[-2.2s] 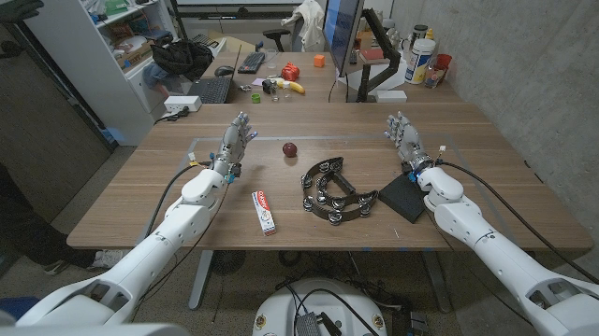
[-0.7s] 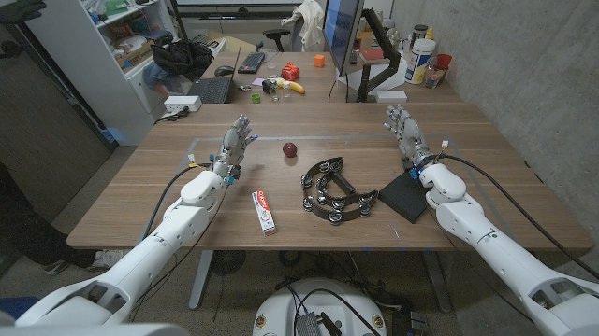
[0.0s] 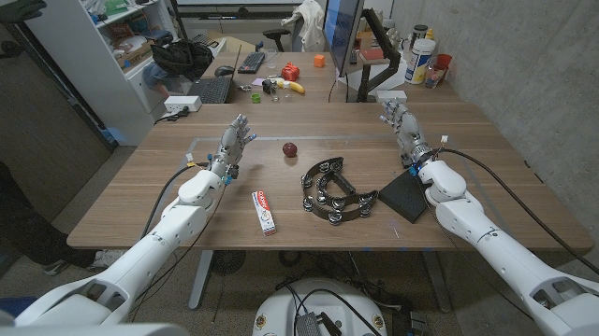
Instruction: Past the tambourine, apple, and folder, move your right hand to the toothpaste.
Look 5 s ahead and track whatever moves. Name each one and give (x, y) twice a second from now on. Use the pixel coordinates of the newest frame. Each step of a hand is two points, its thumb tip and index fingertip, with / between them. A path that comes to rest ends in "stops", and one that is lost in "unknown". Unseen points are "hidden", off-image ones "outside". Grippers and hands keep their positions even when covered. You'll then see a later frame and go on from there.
right robot hand: (381, 118)/(385, 102) (378, 113)/(382, 96) (375, 109)/(378, 92) (371, 105)/(373, 88) (365, 101)/(366, 83) (359, 99)/(358, 80) (351, 97)/(348, 79) (342, 96)/(337, 79) (335, 96)/(330, 81) (328, 98)/(320, 85) (319, 102)/(308, 90)

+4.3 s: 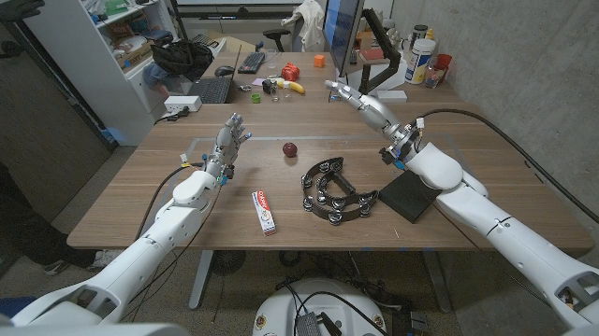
right robot hand: (332, 96)/(326, 82) (323, 100)/(314, 88) (314, 104)/(301, 93) (304, 109)/(290, 99) (296, 115)/(282, 104) (287, 125)/(273, 113) (279, 137)/(265, 124) (271, 146)/(258, 133) (267, 151)/(254, 140) (264, 155)/(250, 144) (262, 160)/(249, 149)

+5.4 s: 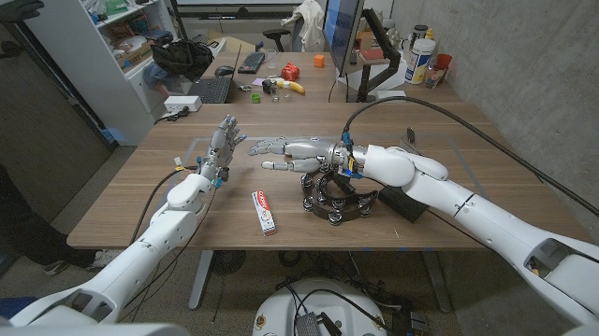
right robot hand: (262, 165)/(249, 154) (262, 170)/(248, 159) (261, 175)/(248, 164) (260, 178)/(246, 166) (259, 182)/(245, 169) (258, 184)/(244, 171) (256, 188)/(242, 175) (255, 192)/(241, 179) (254, 196)/(240, 182) (253, 198)/(239, 184) (252, 201)/(238, 188)

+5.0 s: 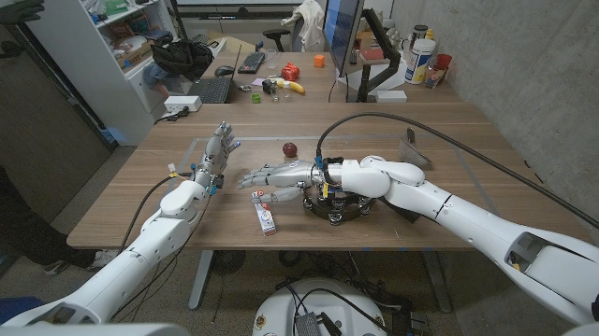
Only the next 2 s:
robot's right hand: (244, 194) (242, 196) (241, 199) (239, 202) (236, 203)

